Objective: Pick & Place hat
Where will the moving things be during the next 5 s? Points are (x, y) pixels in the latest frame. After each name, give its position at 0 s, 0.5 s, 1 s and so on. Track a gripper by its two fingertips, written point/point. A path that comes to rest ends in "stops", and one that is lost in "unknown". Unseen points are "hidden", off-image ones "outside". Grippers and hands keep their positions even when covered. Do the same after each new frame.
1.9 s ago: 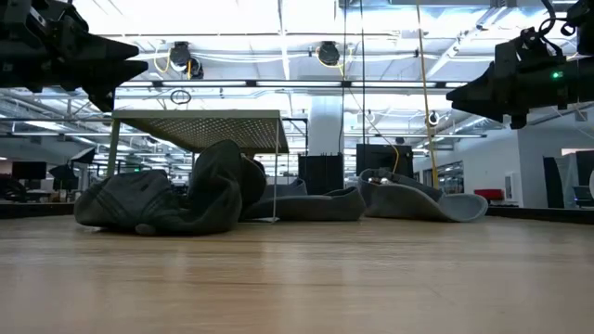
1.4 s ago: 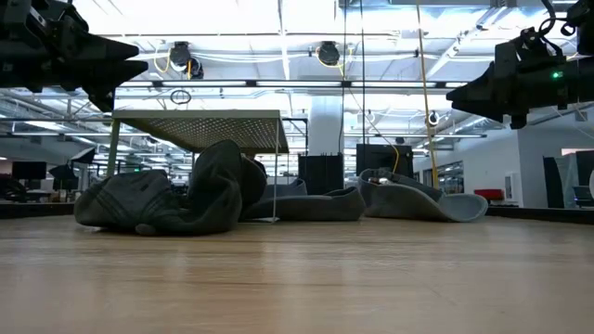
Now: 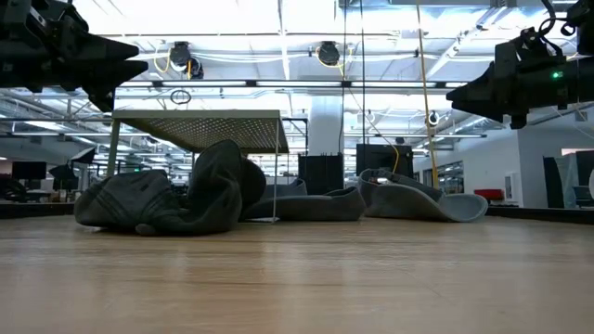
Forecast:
robot's right gripper: (452, 102)/(457, 109) (452, 103)/(457, 109) (452, 103)/(457, 109) (452, 98)/(457, 106) (448, 100)/(452, 107) (434, 87)/(438, 94) (411, 57)/(419, 65) (410, 50)/(424, 56) (417, 65)/(432, 70) (423, 68)/(436, 74) (399, 77)/(412, 81)

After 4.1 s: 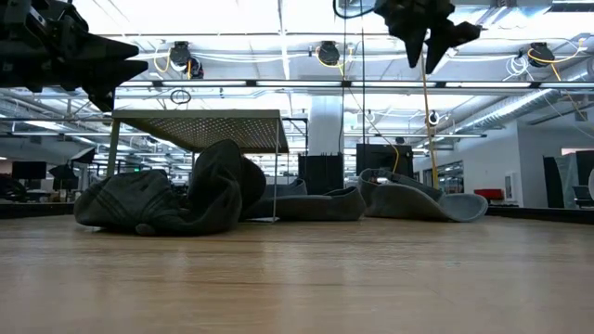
gray baseball cap: (414, 198) (414, 198) (414, 198) (414, 198) (414, 198) (414, 198) (414, 198) (414, 198) (414, 197) (410, 184) (388, 126)
robot's right gripper: (419, 69)/(434, 73) (423, 68)/(436, 74) (396, 83)/(410, 87) (392, 106)/(406, 109) (385, 135)/(399, 138) (401, 166)/(416, 167) (413, 192)/(429, 191) (424, 205)/(438, 202) (429, 204)/(433, 203) (428, 174)/(429, 174) (418, 110)/(418, 110)

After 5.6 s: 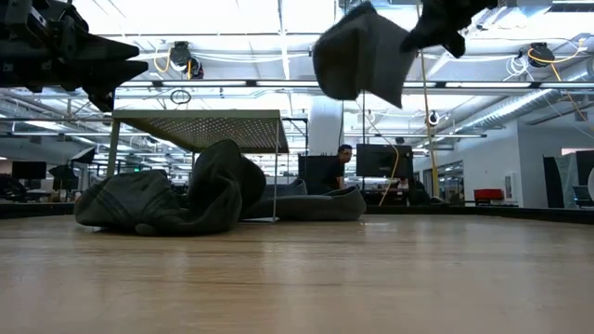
gray baseball cap: (364, 55) (344, 22) (330, 4) (329, 6) (329, 8) (329, 8) hidden hidden hidden hidden hidden
robot's left gripper: (148, 65)/(139, 52) (148, 65)/(139, 52) (148, 65)/(139, 52) (148, 64)/(139, 51) (147, 58)/(138, 44) (147, 28)/(140, 13) outside outside outside outside outside
robot's right gripper: (402, 46)/(402, 46) outside outside outside outside outside outside outside outside outside outside

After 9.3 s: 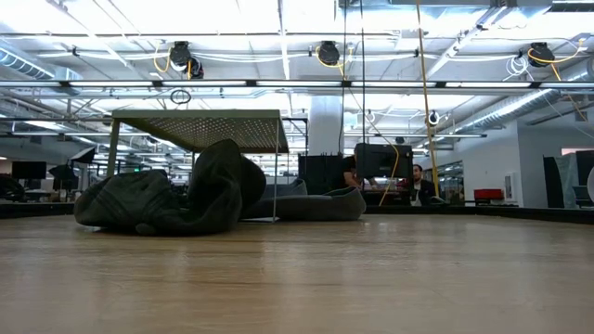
gray baseball cap: hidden hidden (406, 2) (411, 1) (352, 2) (293, 4) (251, 16) (231, 15) (230, 21) (232, 19) (227, 21)

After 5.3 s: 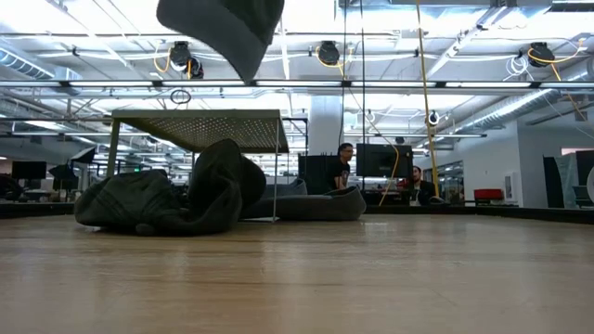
gray baseball cap: (223, 19) (220, 38) (216, 56) (214, 74) (217, 84) (219, 94) stops
robot's left gripper: outside outside outside (224, 52)/(224, 52) (217, 64)/(217, 64) (218, 83)/(218, 83) (219, 92)/(218, 92) (223, 75)/(221, 76) (225, 49)/(231, 39) (236, 40)/(245, 23) (258, 62)/(271, 44)

